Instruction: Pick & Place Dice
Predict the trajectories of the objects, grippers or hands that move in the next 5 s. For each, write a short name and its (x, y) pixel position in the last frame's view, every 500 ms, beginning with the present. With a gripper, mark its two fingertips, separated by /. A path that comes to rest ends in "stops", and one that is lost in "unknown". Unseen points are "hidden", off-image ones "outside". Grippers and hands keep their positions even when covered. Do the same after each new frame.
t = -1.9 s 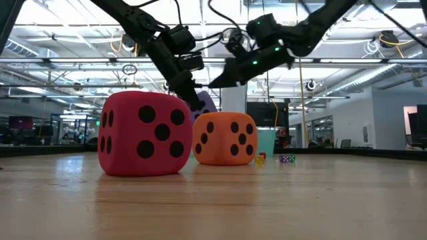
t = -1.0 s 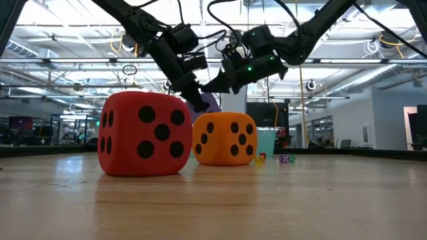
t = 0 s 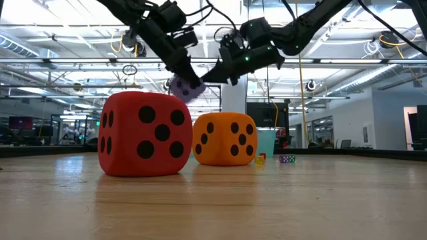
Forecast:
purple foam die: (187, 87) (192, 91) (197, 96) (202, 99) (209, 100) (215, 111) (215, 111) (216, 111) (209, 122) (204, 131) hidden
robot's left gripper: (201, 79)/(204, 78) (215, 85)/(219, 81) (210, 92)/(212, 89) (216, 95)/(219, 91) (225, 84)/(227, 79) (217, 88)/(222, 84) (205, 55)/(207, 44) (218, 72)/(219, 71) (224, 96)/(224, 96) (207, 104)/(208, 104) (190, 48)/(190, 48)
robot's right gripper: (213, 115)/(213, 115) (217, 123)/(217, 123) (218, 85)/(218, 85) (209, 73)/(209, 73) (214, 84)/(214, 84) (216, 91)/(216, 91) (234, 52)/(234, 52) (281, 56)/(281, 56) (300, 47)/(300, 47) (301, 45)/(301, 45) (301, 49)/(301, 49)

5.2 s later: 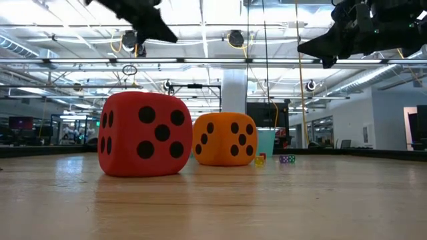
robot's left gripper: (176, 39)/(176, 39) (152, 66)/(152, 66) (147, 70)/(147, 69) (146, 70)/(146, 69) (145, 68)/(145, 67) (145, 69)/(144, 67) (143, 73)/(143, 72) stops
robot's right gripper: (301, 52)/(301, 52) (293, 63)/(293, 63) (267, 83)/(268, 85) (230, 85)/(229, 89) (223, 78)/(208, 88) (228, 110)/(205, 115) (234, 124)/(208, 121) (227, 110)/(199, 104) (214, 110)/(206, 109) (211, 102)/(216, 113) (217, 115)/(223, 120)

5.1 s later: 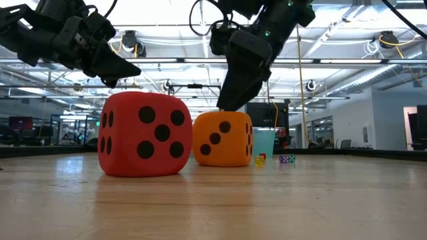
orange foam die: (222, 139) (222, 139) (221, 139) (222, 139) (225, 138) (228, 138) (228, 138) (227, 138) (226, 138) (226, 119) (226, 87)
robot's right gripper: (216, 115)/(223, 120) (211, 135)/(219, 140) (227, 142)/(233, 141) (219, 115)/(229, 120) (227, 119)/(229, 120) (231, 122)/(231, 124) (233, 137)/(233, 137) (228, 125)/(222, 117) (224, 120)/(219, 117) (225, 148)/(216, 143) (223, 123)/(217, 122)

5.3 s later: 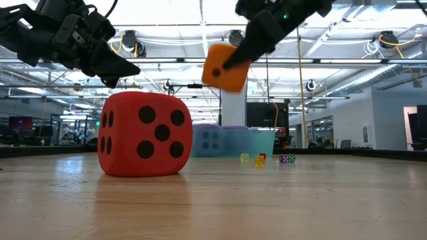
orange foam die: (226, 68) (256, 94) (252, 105) (243, 110) (225, 105) (207, 101) (203, 110) (204, 115) (204, 116) (202, 116) (206, 124)
robot's left gripper: (141, 72)/(140, 71) (141, 72)/(140, 70) (142, 72)/(141, 71) (142, 72)/(142, 71) (144, 68)/(143, 67) (145, 66)/(144, 65) (145, 67)/(144, 66) (145, 67)/(144, 66) (171, 65)/(171, 65) (200, 80)/(200, 80) (199, 105)/(199, 105)
robot's right gripper: (227, 69)/(228, 71) (251, 94)/(262, 96) (250, 115)/(257, 113) (241, 95)/(247, 93) (222, 84)/(230, 83) (206, 100)/(216, 97) (199, 111)/(208, 108) (202, 116)/(211, 110) (200, 119)/(207, 111) (198, 118)/(204, 109) (195, 117)/(200, 107)

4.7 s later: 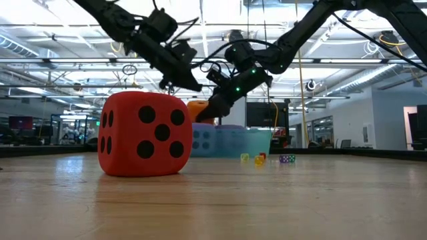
orange foam die: (201, 116) (209, 130) hidden hidden hidden hidden hidden hidden hidden hidden hidden
purple foam die: (231, 140) (241, 140) stops
robot's left gripper: (201, 90)/(201, 90) (196, 116)/(196, 116) (195, 99)/(195, 99) (157, 49)/(157, 49) (145, 58)/(145, 58) (144, 52)/(144, 52) (142, 49)/(142, 48) (136, 64)/(136, 64) (135, 62)/(135, 62) (134, 61)/(134, 61) (132, 59)/(132, 59)
robot's right gripper: (197, 117)/(202, 108) (194, 115)/(198, 105) (195, 104)/(201, 96) (242, 32)/(241, 40) (285, 43)/(285, 44) (304, 41)/(304, 41) (308, 45)/(308, 45) (302, 58)/(302, 58) (268, 61)/(267, 65) (209, 21)/(197, 39) (174, 35)/(151, 63)

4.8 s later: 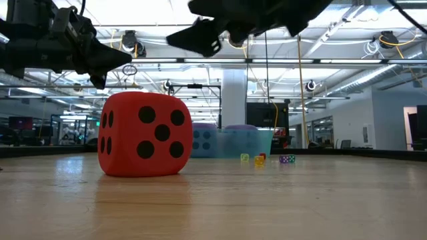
red foam die: (145, 134) (145, 134) (146, 134) (147, 134) (147, 134) (149, 133) (144, 136) (151, 137) (154, 138) stops
robot's left gripper: (133, 58)/(132, 57) (133, 63)/(133, 61) (133, 65)/(132, 63) (133, 65)/(132, 63) (132, 67)/(132, 67) (132, 67)/(132, 67) (129, 69)/(129, 68) (128, 80)/(128, 79) (126, 80)/(126, 80) (126, 98)/(126, 98) (128, 118)/(128, 117)
robot's right gripper: (189, 21)/(169, 47) (151, 59)/(128, 86) (158, 95)/(136, 109) (151, 89)/(134, 100) (161, 104)/(144, 114) (168, 112)/(148, 120) (164, 128)/(163, 133) (168, 133)/(174, 137) (169, 131)/(171, 135) (177, 120)/(184, 120) (180, 92)/(179, 102)

